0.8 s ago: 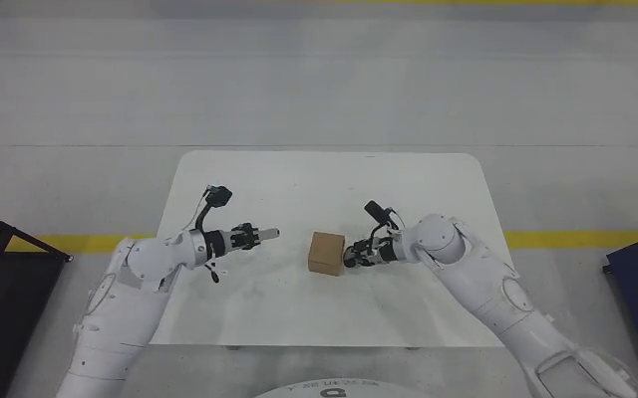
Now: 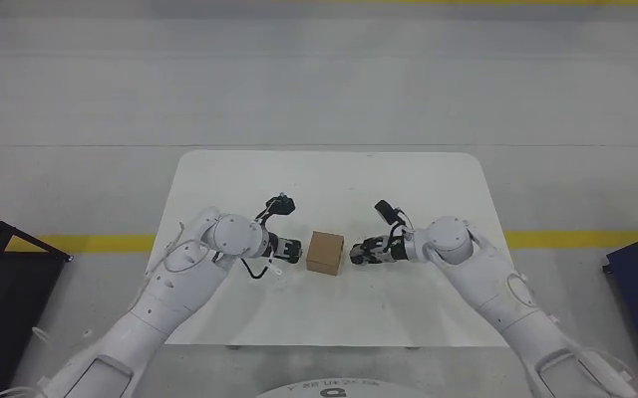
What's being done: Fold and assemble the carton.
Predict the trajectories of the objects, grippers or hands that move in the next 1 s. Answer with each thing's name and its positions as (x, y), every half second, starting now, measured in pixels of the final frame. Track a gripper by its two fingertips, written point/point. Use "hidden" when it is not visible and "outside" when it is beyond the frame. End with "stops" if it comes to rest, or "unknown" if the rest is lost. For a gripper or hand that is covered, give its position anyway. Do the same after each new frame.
robot's left gripper: (302, 253)/(303, 253) (313, 245)/(314, 245) (296, 230)/(305, 230)
robot's right gripper: (349, 253)/(349, 253) (342, 254)/(342, 254) (362, 232)/(362, 233)

